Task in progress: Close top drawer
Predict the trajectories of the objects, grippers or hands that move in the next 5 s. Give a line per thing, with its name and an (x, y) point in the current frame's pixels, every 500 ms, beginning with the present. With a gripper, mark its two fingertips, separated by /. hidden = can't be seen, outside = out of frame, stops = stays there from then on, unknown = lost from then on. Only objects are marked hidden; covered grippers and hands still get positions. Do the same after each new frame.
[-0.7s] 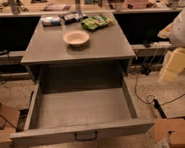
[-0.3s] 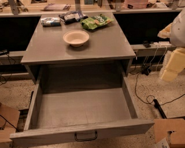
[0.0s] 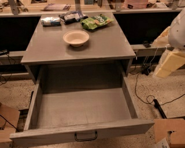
gray top drawer with black handle: (82, 102) (82, 102) (82, 102) (82, 102) (82, 102) (82, 102) (82, 102) (82, 101) (82, 99) (81, 93) (81, 82)
robot gripper with yellow fingers: (153, 45)/(156, 77) (147, 67)/(149, 79) (145, 79)/(146, 85) (144, 87)/(145, 93) (143, 94)/(144, 101) (140, 108)/(141, 113) (138, 123)/(140, 128) (137, 130)/(140, 135) (137, 131)/(140, 135) (135, 126)/(138, 130) (130, 116)/(133, 120)

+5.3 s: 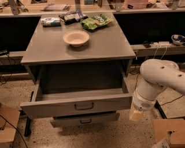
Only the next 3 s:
gray top drawer with black handle: (81, 82) (80, 80) (80, 77) (80, 72) (80, 69) (80, 66) (79, 64)
robot gripper with yellow fingers: (130, 116)/(133, 120) (126, 108)/(128, 112) (122, 102)/(124, 106) (119, 96)/(121, 100) (117, 90)/(119, 93) (115, 83)/(117, 87) (113, 77)/(114, 80)

